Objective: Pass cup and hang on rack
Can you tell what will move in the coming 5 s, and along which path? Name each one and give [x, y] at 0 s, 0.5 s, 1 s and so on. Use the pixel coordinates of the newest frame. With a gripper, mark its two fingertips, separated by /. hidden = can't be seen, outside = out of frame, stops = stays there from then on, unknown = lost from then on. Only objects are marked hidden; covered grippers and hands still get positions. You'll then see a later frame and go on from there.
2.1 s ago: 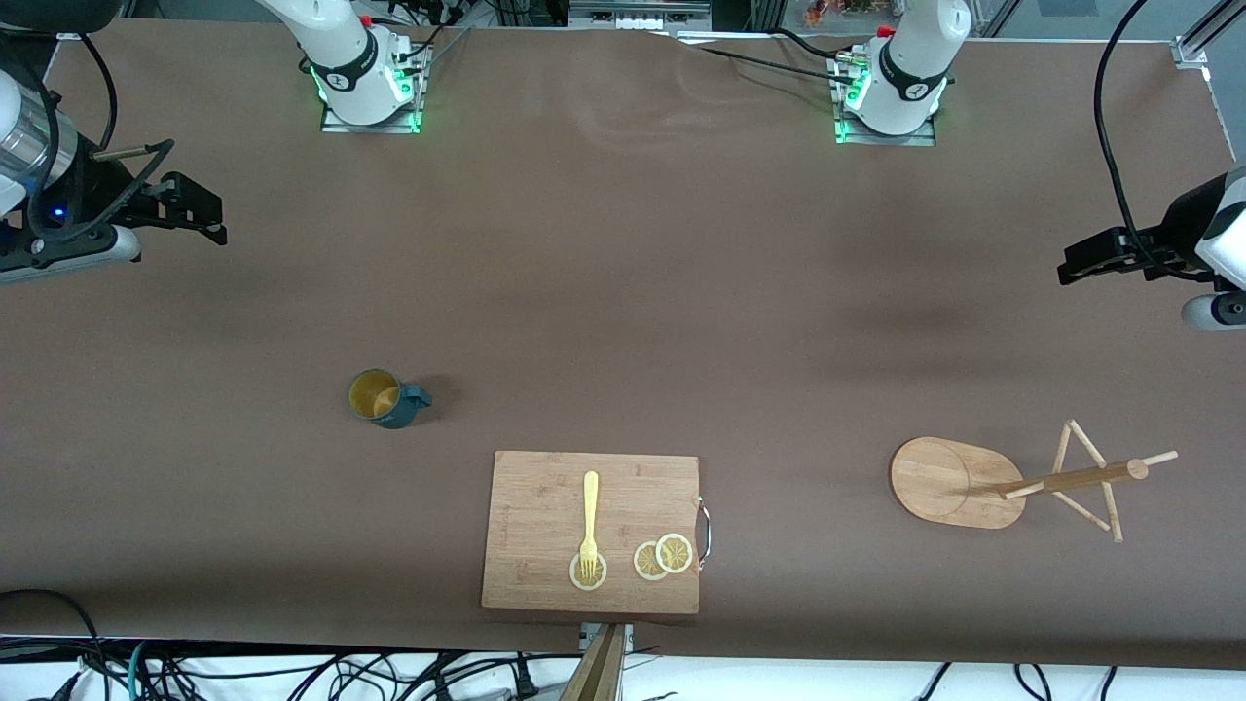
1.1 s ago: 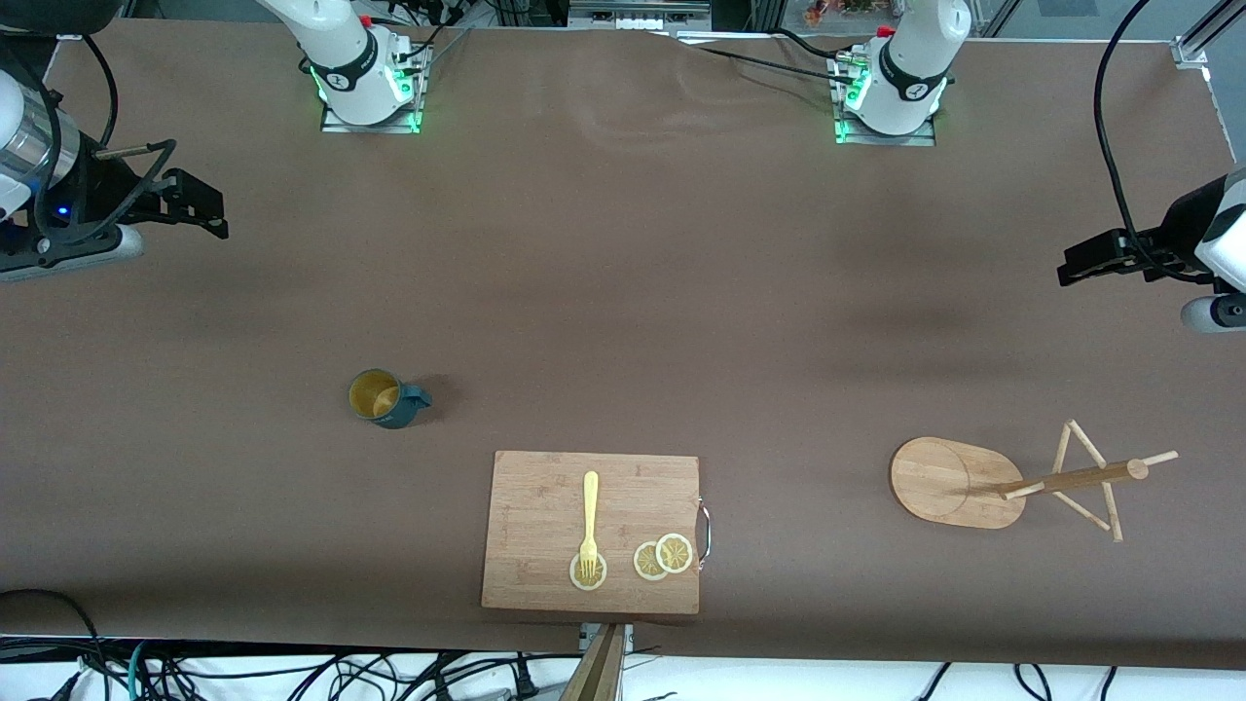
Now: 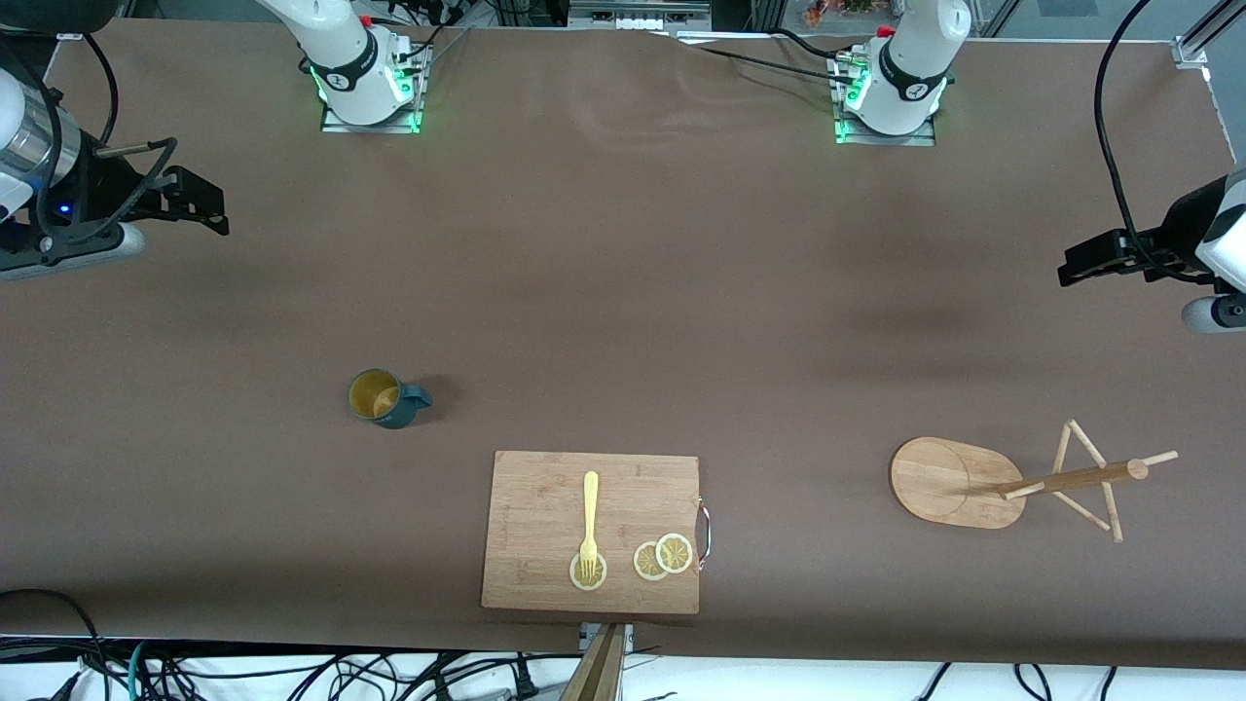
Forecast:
teal cup with yellow interior: [386, 399] [386, 399] [386, 399] [386, 399] [386, 399] [386, 399] [388, 400] [396, 401] [467, 376] [586, 333] [696, 291]
robot's right gripper: [145, 243]/[222, 228] [145, 243]/[222, 228] [167, 261]/[240, 246] [243, 333]/[307, 318] [302, 384]/[359, 370] [317, 400]/[371, 387] [335, 410]/[376, 400] [364, 407]/[366, 406] [408, 401]/[410, 400] [536, 359]/[538, 359] [676, 289]/[679, 289]

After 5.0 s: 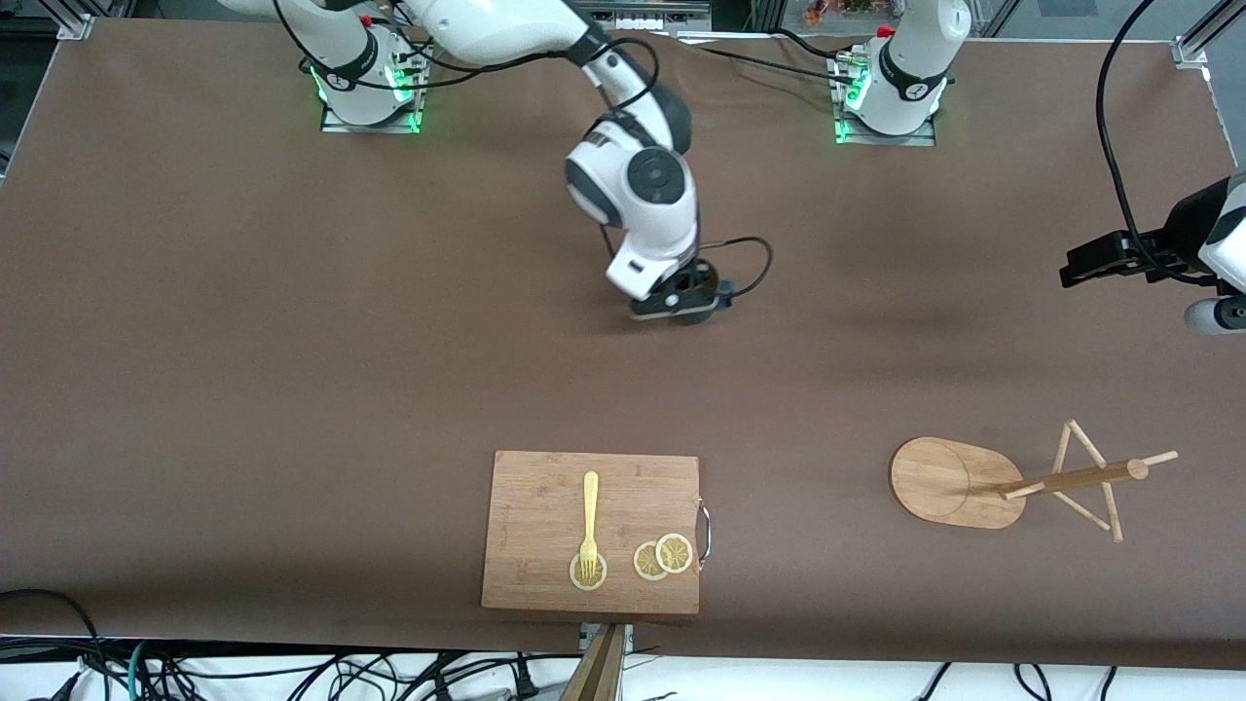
teal cup with yellow interior: [693, 294] [726, 260] [732, 251] stops
robot's left gripper: [1065, 278]/[1142, 273] [1065, 278]/[1142, 273] [1065, 278]/[1142, 273] [1058, 277]/[1135, 273] [1030, 274]/[1107, 274] [942, 249]/[1014, 261] [893, 186]/[938, 234] [877, 208]/[900, 264] [848, 236]/[862, 290] [821, 255]/[831, 308] [794, 258]/[802, 308]
robot's right gripper: [667, 295]/[670, 295] [703, 260]/[705, 260] [699, 257]/[719, 254] [679, 244]/[734, 236] [506, 284]/[576, 292] [278, 256]/[354, 253] [184, 215]/[261, 207] [153, 210]/[231, 203] [156, 220]/[233, 215] [146, 224]/[224, 218] [133, 223]/[214, 218]

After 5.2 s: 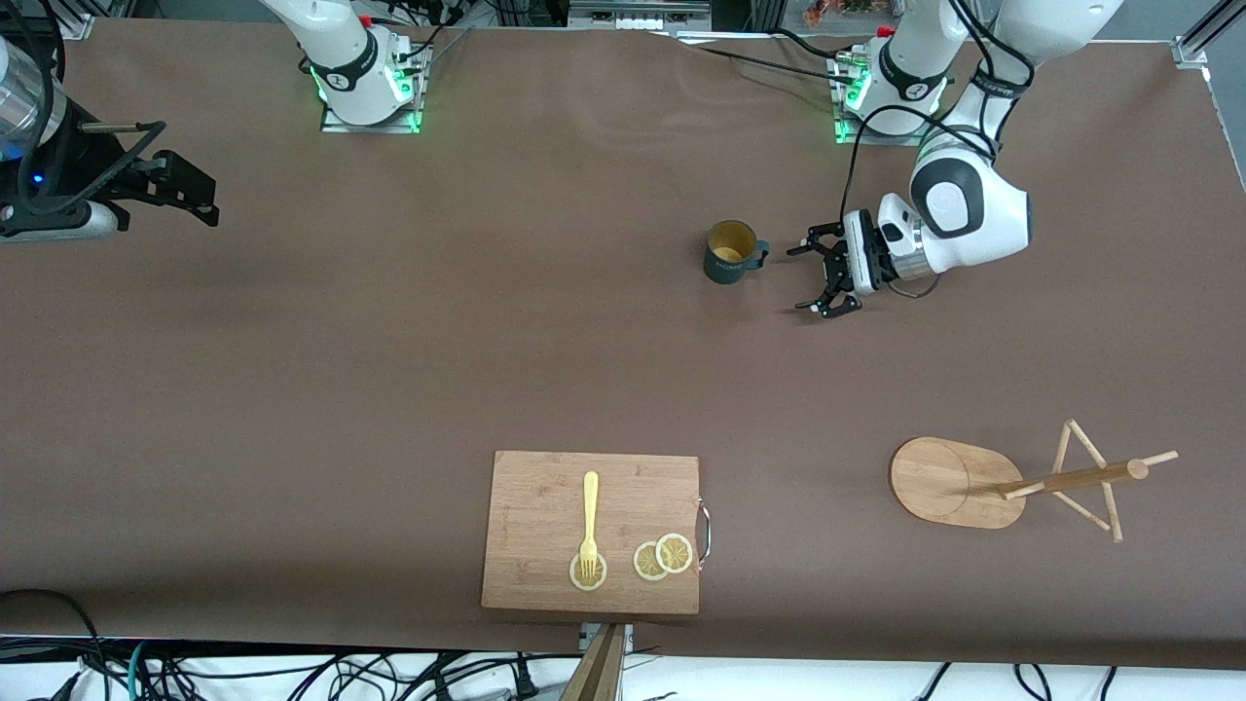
teal cup with yellow interior: [732, 251] [732, 251] [732, 251] [732, 251] [732, 252] [733, 258] [746, 273] [805, 286] [913, 301] [986, 336] [1019, 372]
robot's left gripper: [788, 257]/[796, 306] [775, 254]/[784, 301] [770, 246]/[778, 291] [751, 238]/[759, 284] [746, 247]/[750, 275] [749, 258]/[750, 268] [752, 268]/[754, 279] [812, 268]/[813, 280] [919, 263]/[916, 274] [986, 298]/[978, 304] [1031, 332]/[1019, 336]

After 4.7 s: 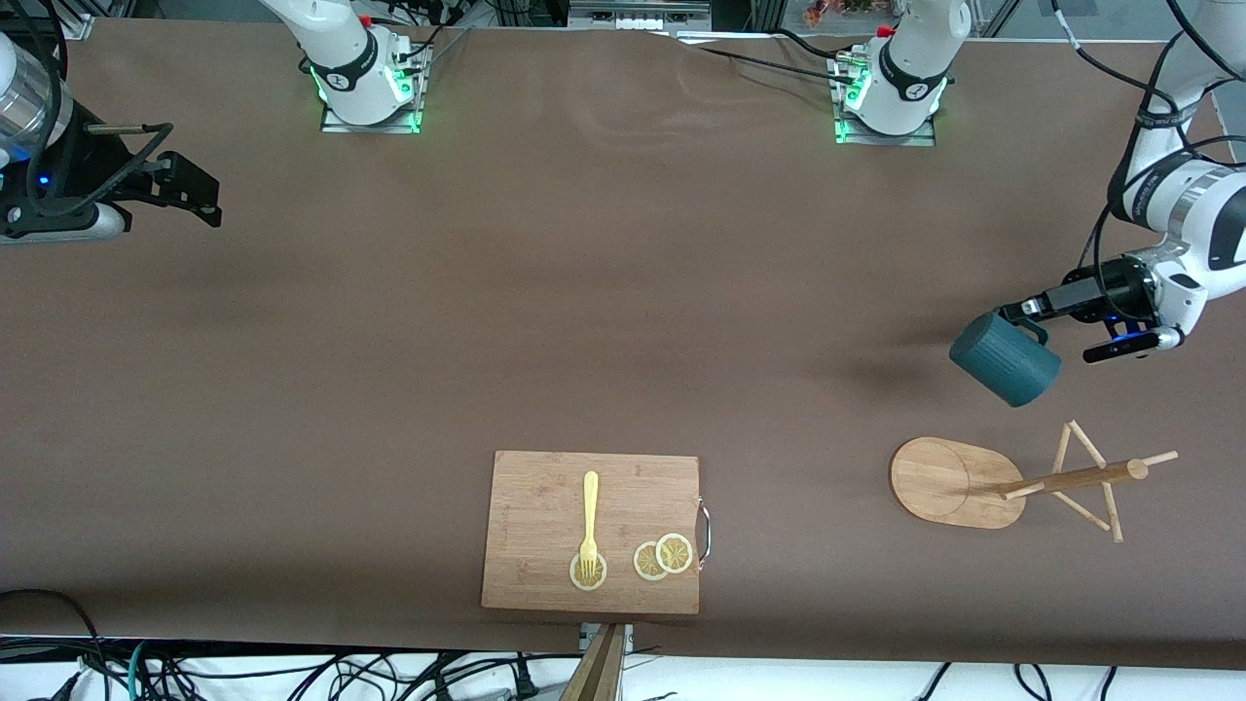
teal cup with yellow interior: [1007, 358] [1031, 383] [1055, 408] [1064, 419] [1062, 423] [1067, 434] stops
robot's left gripper: [1003, 315]/[993, 319] [1051, 345]/[1038, 348] [1058, 369]/[1044, 372] [1061, 378]/[1046, 380] [1057, 382]/[1042, 384] [1059, 383]/[1021, 388] [1066, 349]/[1012, 361] [1058, 270]/[1020, 285] [1070, 233]/[1058, 254] [1034, 264]/[1073, 279] [1079, 291]/[1147, 307]

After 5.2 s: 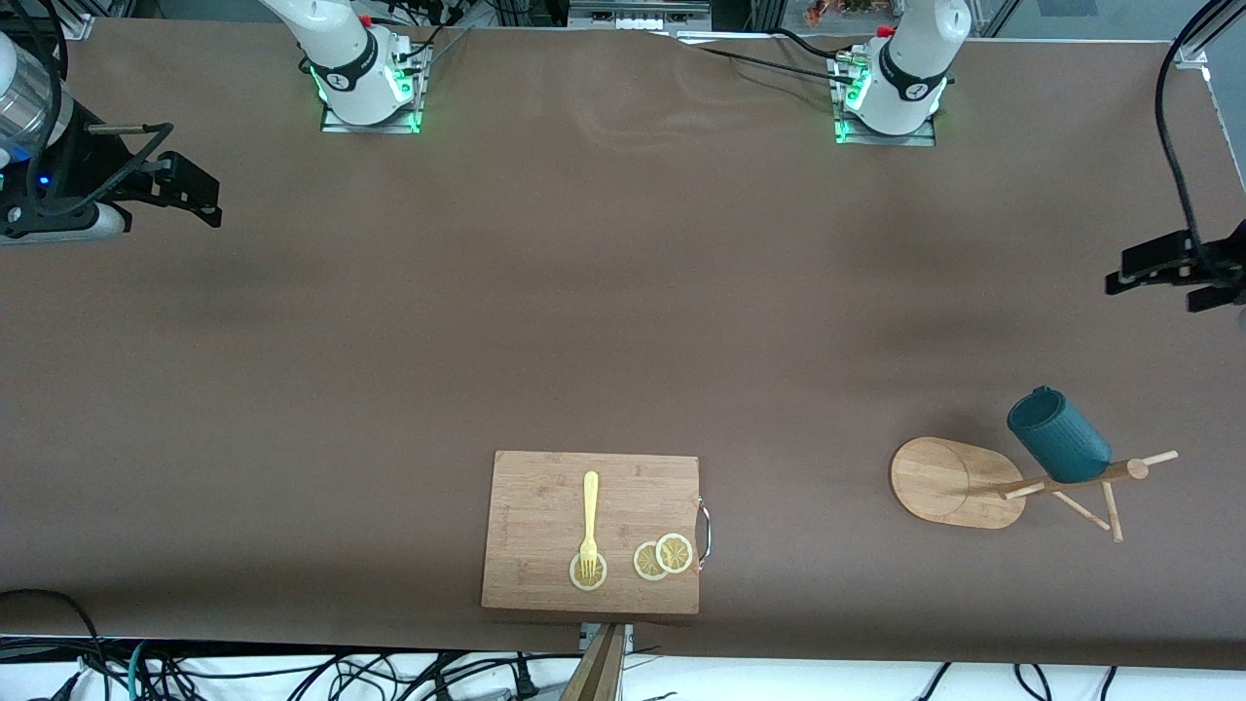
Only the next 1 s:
robot's left gripper: [1110, 286]/[1185, 301] [1090, 260]/[1172, 264] [1064, 237]/[1143, 239]

